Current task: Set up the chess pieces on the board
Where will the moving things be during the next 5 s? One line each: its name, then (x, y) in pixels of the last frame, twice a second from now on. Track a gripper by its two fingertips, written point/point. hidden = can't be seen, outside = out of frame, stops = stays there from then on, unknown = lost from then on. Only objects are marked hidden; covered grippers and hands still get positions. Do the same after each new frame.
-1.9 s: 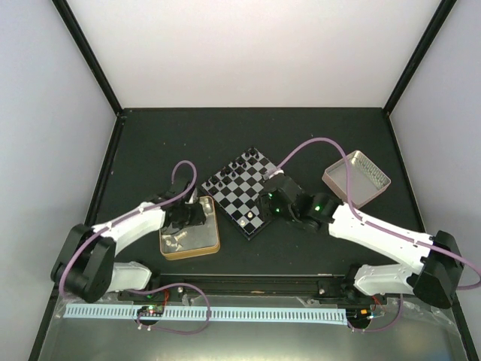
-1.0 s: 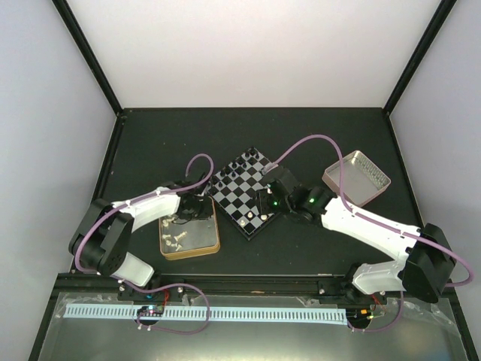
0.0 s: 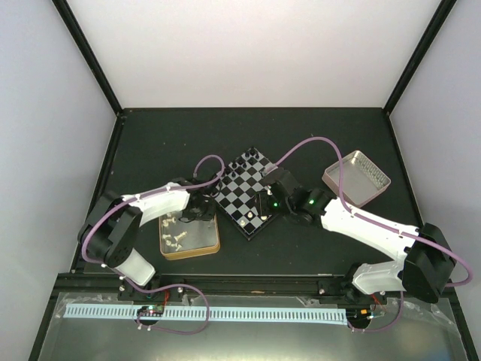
white chess pawn: hidden hidden hidden hidden hidden (225, 186) (224, 182) (223, 180) hidden hidden (257, 211)
left gripper: (213, 211)/(210, 218) (213, 211)/(210, 217) (215, 211)/(213, 215) (216, 197)/(216, 200) (220, 187)/(220, 190) (222, 182)/(223, 188) (212, 178)/(212, 188) (202, 182)/(201, 194) (195, 194)/(196, 205) stops
right gripper: (257, 200)/(261, 214) (258, 201)/(261, 215) (258, 201)/(261, 215) (242, 203)/(247, 216) (230, 198)/(234, 209) (225, 184)/(225, 193) (224, 181)/(225, 186) (234, 186)/(236, 189) (250, 202)/(253, 204) (253, 207)/(256, 209) (252, 207)/(258, 208)

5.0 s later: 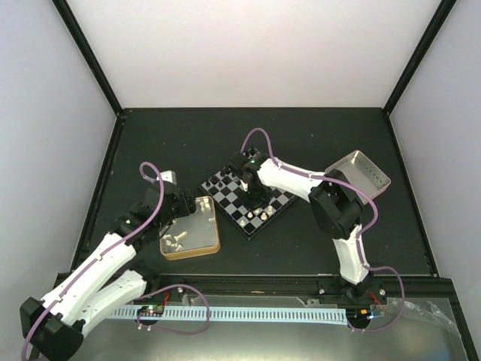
white chess piece: (172, 220) hidden hidden hidden hidden hidden hidden hidden hidden hidden (229, 191)
left gripper: (194, 198)/(195, 208) (195, 205)/(196, 215) (197, 210)/(198, 220) (186, 216)/(180, 226) (180, 218)/(173, 228) (182, 220)/(174, 228) (180, 220)/(172, 227) (178, 221)/(174, 225) (191, 214)/(191, 218) (213, 202)/(213, 205) (228, 193)/(228, 197)
right gripper: (252, 207)/(259, 208) (245, 197)/(252, 199) (242, 190)/(250, 194) (246, 193)/(254, 197) (248, 196)/(256, 200) (249, 196)/(256, 200) (250, 197)/(258, 201) (250, 197)/(258, 201) (249, 191)/(254, 200) (239, 186)/(242, 194) (230, 184)/(232, 189)

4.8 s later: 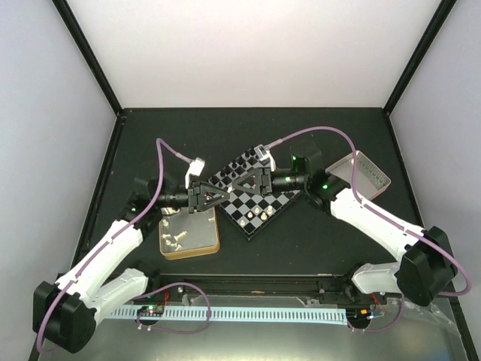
white chess piece: (229, 190) (228, 193) (227, 194) hidden hidden hidden hidden hidden hidden hidden (283, 202)
left gripper: (228, 193)/(228, 196) (228, 195)/(228, 199) (228, 194)/(228, 201) (214, 188)/(214, 198) (201, 183)/(201, 196) stops
right gripper: (232, 183)/(233, 189) (228, 186)/(229, 190) (227, 189)/(228, 192) (243, 206)/(245, 209) (260, 223)/(263, 226) (255, 228)/(258, 230) (258, 223)/(261, 225) (267, 212)/(270, 215) (271, 209)/(274, 211) (276, 205)/(279, 208) (278, 202)/(282, 203)

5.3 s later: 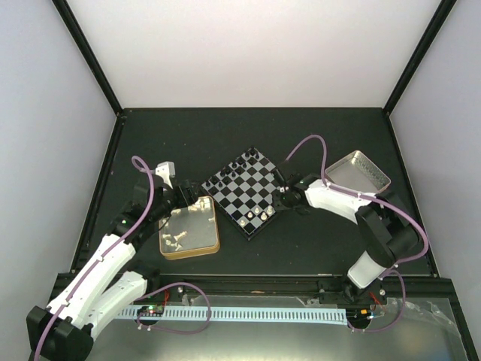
white chess piece: (202, 206) (202, 206) (202, 206) (202, 206) (202, 206) (202, 206) hidden hidden (207, 199) (228, 195) (232, 196)
left gripper: (200, 185)/(200, 198) (200, 185)/(200, 198) (200, 185)/(200, 198) (200, 185)/(200, 198) (199, 187)/(199, 200) (194, 206)/(195, 215) (200, 205)/(200, 214) (204, 207)/(204, 211) (207, 200)/(207, 203) (228, 196)/(228, 200) (232, 197)/(232, 201)
right gripper: (276, 206)/(280, 208) (274, 205)/(278, 207) (274, 204)/(277, 205) (273, 202)/(277, 205) (273, 202)/(279, 205) (275, 184)/(280, 191) (277, 182)/(281, 191) (279, 182)/(283, 190) (261, 180)/(266, 191) (234, 185)/(238, 194) (230, 191)/(233, 198)

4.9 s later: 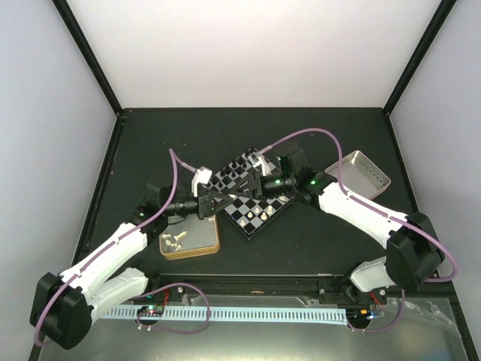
white chess piece: (232, 196) hidden hidden (234, 181) (237, 189) hidden hidden hidden (250, 229) stops
left gripper: (232, 197)/(232, 201) (234, 198)/(234, 202) (236, 188)/(236, 192) (234, 184)/(235, 187) (237, 189)/(237, 193) (245, 216)/(243, 219) (250, 225)/(246, 227) (252, 226)/(249, 229) (253, 226)/(248, 228) (240, 210)/(236, 215) (213, 198)/(211, 207)
right gripper: (230, 190)/(234, 198) (227, 193)/(230, 199) (229, 183)/(231, 189) (231, 176)/(234, 186) (250, 169)/(256, 181) (285, 174)/(286, 186) (297, 179)/(295, 191) (300, 182)/(298, 195) (301, 181)/(299, 195) (283, 190)/(285, 204) (258, 220)/(265, 233)

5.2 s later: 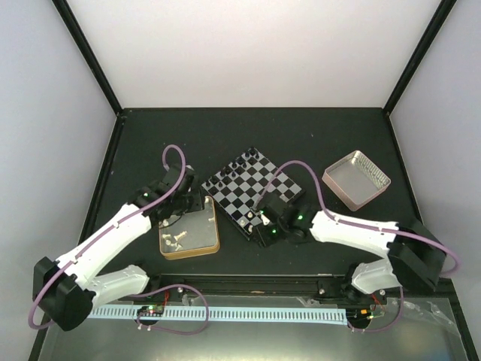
left gripper: (203, 200)/(201, 209) (201, 198)/(201, 208) (204, 198)/(204, 208) (207, 203)/(206, 212) (211, 216)/(207, 223) (212, 218)/(206, 226) (213, 216)/(206, 225) (212, 215)/(207, 222) (209, 211)/(207, 216) (210, 206)/(210, 210) (222, 208)/(222, 211)
right gripper: (253, 233)/(260, 246) (247, 229)/(253, 241) (245, 228)/(252, 239) (246, 229)/(252, 238) (246, 222)/(252, 233) (247, 218)/(254, 229) (249, 218)/(255, 229) (251, 218)/(257, 229) (244, 216)/(251, 228) (231, 214)/(238, 225) (224, 210)/(228, 221)

